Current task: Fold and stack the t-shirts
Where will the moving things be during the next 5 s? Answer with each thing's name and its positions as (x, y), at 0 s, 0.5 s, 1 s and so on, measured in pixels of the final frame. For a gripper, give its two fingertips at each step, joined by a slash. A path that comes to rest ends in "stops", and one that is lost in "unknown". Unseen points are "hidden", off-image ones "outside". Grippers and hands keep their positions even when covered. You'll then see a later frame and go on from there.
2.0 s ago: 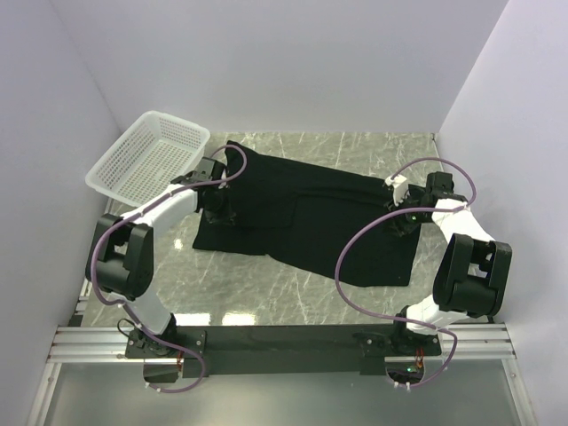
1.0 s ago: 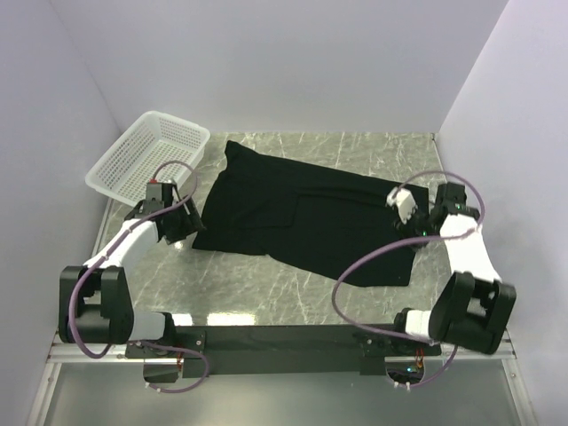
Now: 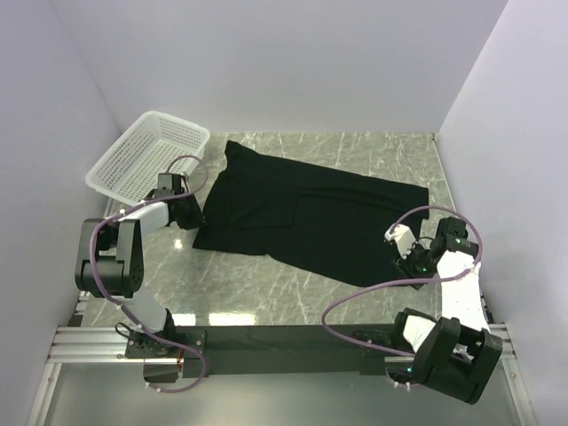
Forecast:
robot's right gripper: (403, 282)/(410, 273) (403, 287)/(407, 277) (399, 285)/(402, 276) (403, 263)/(403, 263) (397, 237)/(406, 232) (390, 265)/(395, 256) (384, 266)/(388, 254) (384, 263)/(384, 263) (374, 259)/(374, 259) (387, 229)/(394, 225) (379, 263)/(386, 252)

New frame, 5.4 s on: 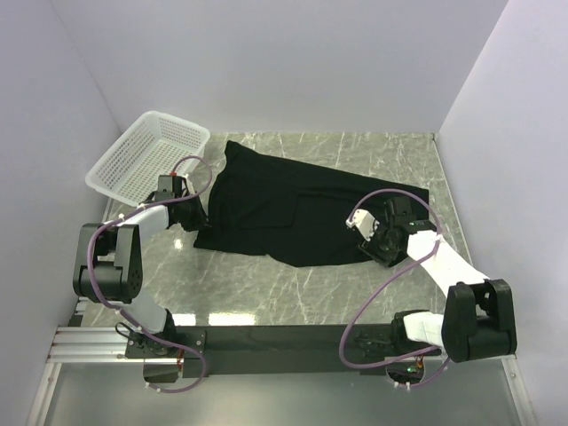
black t-shirt: (308, 212) (308, 212) (308, 212) (308, 212) (305, 211) (303, 207) (304, 202) (309, 201) stops
robot's left gripper: (213, 225)/(213, 225) (213, 225)/(213, 225) (212, 222)/(212, 222) (209, 216)/(209, 216) (205, 215)/(205, 215) (190, 209)/(190, 209) (194, 196)/(194, 196) (200, 181)/(200, 181) (208, 174)/(208, 174) (211, 169)/(211, 169) (213, 169)/(213, 169)
robot's right gripper: (375, 260)/(382, 248) (378, 256)/(378, 256) (388, 244)/(388, 244) (395, 252)/(395, 252) (402, 255)/(402, 255) (412, 244)/(412, 244) (422, 234)/(422, 234) (424, 233)/(424, 233) (423, 218)/(423, 218) (419, 211)/(419, 211) (418, 212)/(418, 212)

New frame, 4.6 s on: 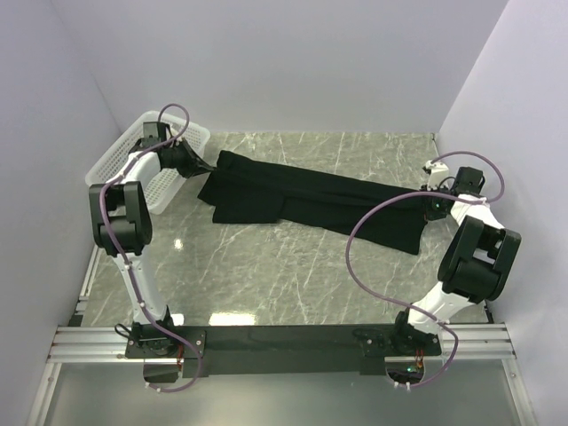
robot's left gripper: (212, 169)/(212, 169) (214, 169)/(214, 169) (216, 166)/(216, 166) (218, 168)/(218, 168) (219, 166)/(219, 166) (220, 164)/(220, 164) (225, 163)/(225, 163) (223, 161)/(225, 159) (217, 157)/(225, 151) (201, 192)/(212, 188) (207, 194)/(218, 189)
robot's right gripper: (419, 213)/(419, 213) (419, 210)/(419, 210) (419, 210)/(419, 210) (419, 211)/(419, 211) (419, 215)/(419, 215) (420, 214)/(420, 214) (422, 215)/(422, 215) (422, 212)/(428, 212) (414, 199)/(421, 197) (398, 234)/(404, 230) (403, 237)/(412, 231)

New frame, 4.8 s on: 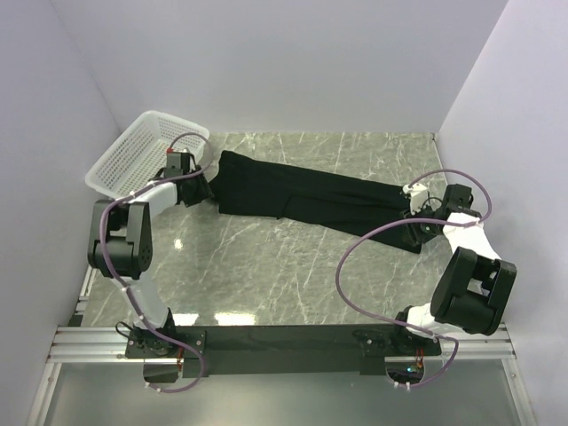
black t-shirt: (312, 198) (312, 198) (313, 200) (316, 214) (321, 239) stops
robot's left gripper: (202, 200)/(213, 195) (213, 193)/(216, 192) (215, 193)/(215, 193) (209, 205)/(209, 205) (203, 247)/(212, 240) (211, 228)/(222, 221) (223, 223)/(231, 218) (220, 219)/(229, 213) (218, 219)/(228, 214) (220, 220)/(229, 215) (223, 229)/(231, 224)
robot's right gripper: (402, 238)/(410, 233) (405, 239)/(413, 232) (397, 247)/(402, 240) (411, 256)/(411, 256) (420, 285)/(425, 277) (421, 259)/(429, 251) (425, 247)/(433, 243) (423, 246)/(430, 240) (426, 241)/(433, 233) (423, 244)/(427, 239) (423, 243)/(423, 243)

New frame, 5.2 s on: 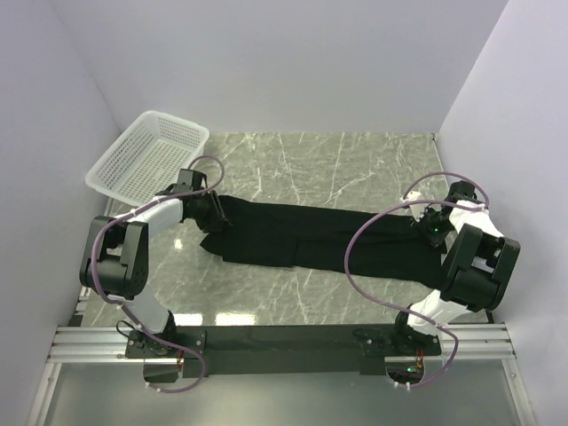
black t-shirt: (320, 240) (320, 240) (320, 240) (319, 241) (316, 243) (317, 247) (317, 251) (317, 253) (315, 249) stops
robot's left gripper: (223, 228)/(232, 224) (228, 226)/(228, 226) (222, 225)/(222, 225) (208, 234)/(208, 234) (205, 244)/(205, 244) (198, 251)/(198, 251) (201, 254)/(201, 254) (207, 243)/(207, 243) (210, 234)/(210, 234) (214, 229)/(214, 229) (217, 230)/(217, 230)
robot's right gripper: (422, 241)/(422, 241) (421, 245)/(421, 245) (429, 245)/(429, 245) (429, 253)/(429, 253) (434, 267)/(434, 267) (438, 290)/(438, 290) (426, 298)/(426, 298) (423, 288)/(423, 288) (424, 276)/(424, 276) (425, 269)/(425, 269) (424, 267)/(424, 267)

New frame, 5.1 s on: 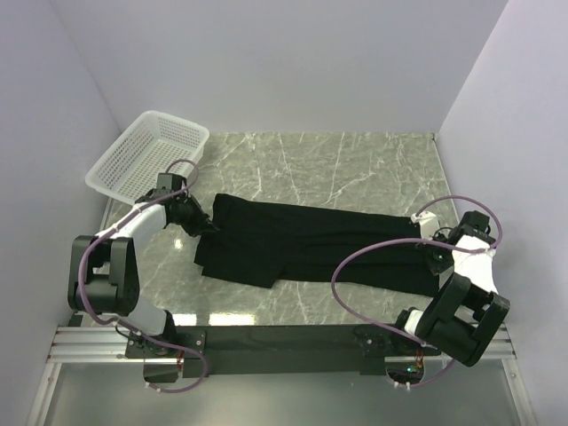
robot's left gripper: (218, 229)/(218, 229) (220, 228)/(220, 228) (220, 226)/(220, 226) (214, 223)/(227, 213) (183, 216)/(204, 201) (174, 234)/(194, 217) (172, 238)/(192, 221) (174, 239)/(194, 221) (178, 238)/(198, 221) (199, 257)/(214, 243) (215, 279)/(228, 268)
robot's right gripper: (424, 266)/(424, 266) (423, 268)/(423, 268) (424, 267)/(424, 267) (417, 246)/(429, 239) (340, 261)/(339, 243) (288, 275)/(281, 259) (273, 274)/(272, 272) (262, 264)/(262, 264) (281, 243)/(284, 239) (282, 229)/(287, 217) (299, 240)/(300, 226)

